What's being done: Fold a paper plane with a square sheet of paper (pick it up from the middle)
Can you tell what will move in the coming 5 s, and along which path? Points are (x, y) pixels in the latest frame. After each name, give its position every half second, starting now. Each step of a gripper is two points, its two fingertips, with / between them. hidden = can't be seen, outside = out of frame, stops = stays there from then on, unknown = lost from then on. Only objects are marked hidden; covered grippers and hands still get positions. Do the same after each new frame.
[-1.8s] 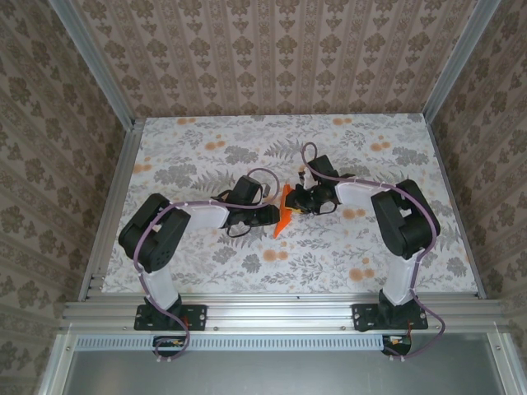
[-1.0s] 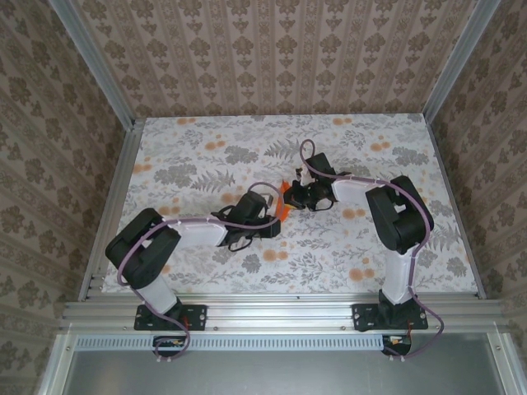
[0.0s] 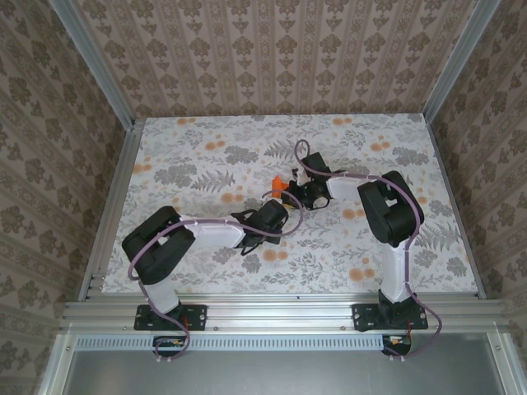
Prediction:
robot's left gripper: (271, 227)/(273, 228) (264, 219)/(276, 221) (265, 217)/(272, 215) (267, 218)/(272, 216) (269, 219)/(273, 218) (269, 220)/(273, 219) (268, 220)/(272, 220) (269, 220)/(272, 220) (268, 220)/(272, 220) (263, 209)/(267, 207) (272, 207)/(273, 207)
robot's right gripper: (280, 203)/(281, 203) (279, 203)/(281, 203) (279, 203)/(281, 203) (279, 203)/(281, 204) (279, 203)/(281, 203) (279, 202)/(281, 203) (286, 189)/(290, 191) (280, 200)/(281, 200) (279, 204)/(280, 204) stops

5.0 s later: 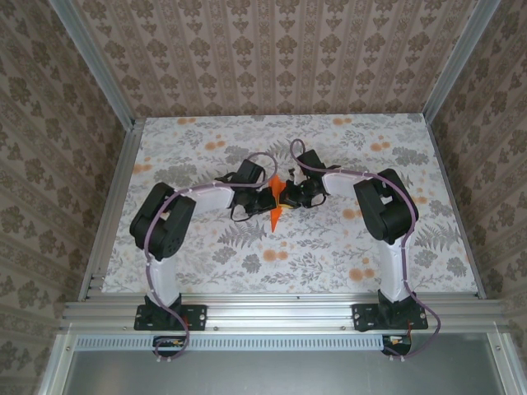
robot's left gripper: (273, 207)/(273, 207) (271, 210)/(271, 210) (274, 212)/(276, 211) (273, 216)/(275, 216) (276, 226)/(278, 225) (276, 220)/(279, 218) (272, 217)/(275, 216) (274, 220)/(277, 219) (277, 225)/(280, 224) (279, 230)/(282, 229) (277, 236)/(280, 235)

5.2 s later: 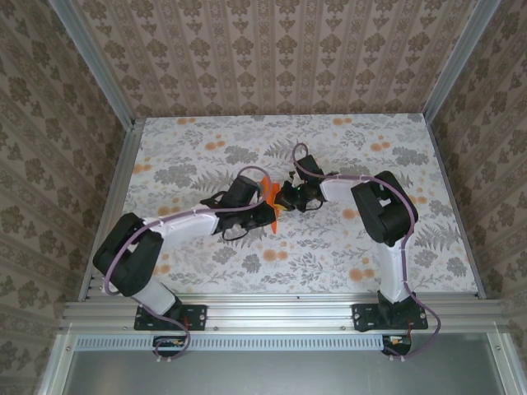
orange paper plane: (272, 199) (272, 204) (271, 211) stops
robot's left gripper: (270, 219)/(274, 218) (263, 208)/(266, 207) (267, 202)/(270, 200) (262, 205)/(265, 204) (261, 205)/(263, 204) (262, 205)/(263, 205) (262, 205)/(263, 204) (261, 202)/(263, 201) (257, 190)/(259, 189) (252, 187)/(255, 185) (269, 210)/(270, 209)
robot's right gripper: (275, 207)/(275, 207) (275, 211)/(276, 211) (274, 216)/(274, 216) (274, 216)/(274, 216) (274, 216)/(274, 216) (270, 224)/(271, 224) (271, 239)/(271, 239) stops

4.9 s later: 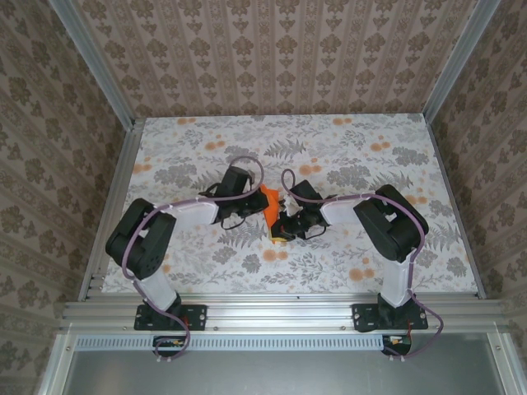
orange paper plane: (271, 209) (272, 209) (273, 209) (272, 204) (266, 193) (268, 198) (276, 211) stops
robot's left gripper: (265, 203)/(266, 203) (269, 220)/(270, 219) (269, 216)/(270, 215) (265, 201)/(266, 201) (253, 182)/(254, 181) (258, 189)/(260, 189) (269, 203)/(270, 203) (261, 190)/(265, 188) (255, 189)/(260, 187) (265, 194)/(268, 193) (267, 199)/(271, 198)
robot's right gripper: (272, 240)/(272, 240) (272, 240)/(272, 240) (272, 241)/(272, 241) (272, 241)/(272, 241) (272, 241)/(272, 241) (282, 231)/(282, 231) (273, 225)/(273, 225) stops

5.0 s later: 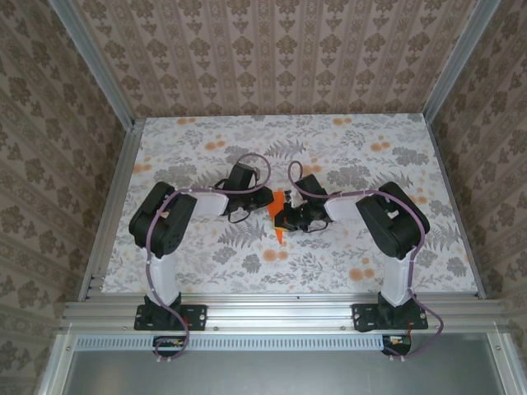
robot's left gripper: (267, 199)/(271, 198) (265, 194)/(268, 192) (254, 175)/(263, 172) (263, 198)/(281, 199) (272, 202)/(286, 207) (274, 205)/(280, 207) (270, 202)/(271, 202) (265, 201)/(265, 201) (270, 190)/(270, 190) (267, 199)/(267, 199) (264, 205)/(264, 205)
robot's right gripper: (275, 229)/(275, 229) (275, 229)/(275, 229) (278, 215)/(284, 217) (316, 206)/(331, 215) (332, 208)/(346, 220) (333, 208)/(347, 220) (329, 207)/(342, 219) (302, 205)/(315, 212) (294, 208)/(307, 213) (294, 203)/(305, 208) (282, 200)/(287, 202)

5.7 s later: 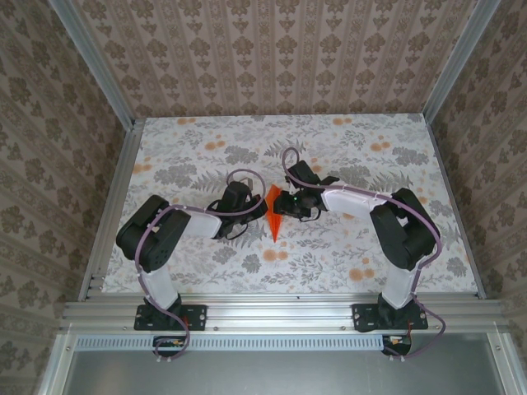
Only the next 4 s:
robot's right gripper: (276, 211)/(284, 213) (275, 210)/(283, 212) (282, 207)/(288, 208) (276, 203)/(285, 204) (271, 213)/(283, 215) (270, 217)/(284, 220) (271, 218)/(283, 220) (270, 220)/(283, 222) (273, 211)/(286, 213)

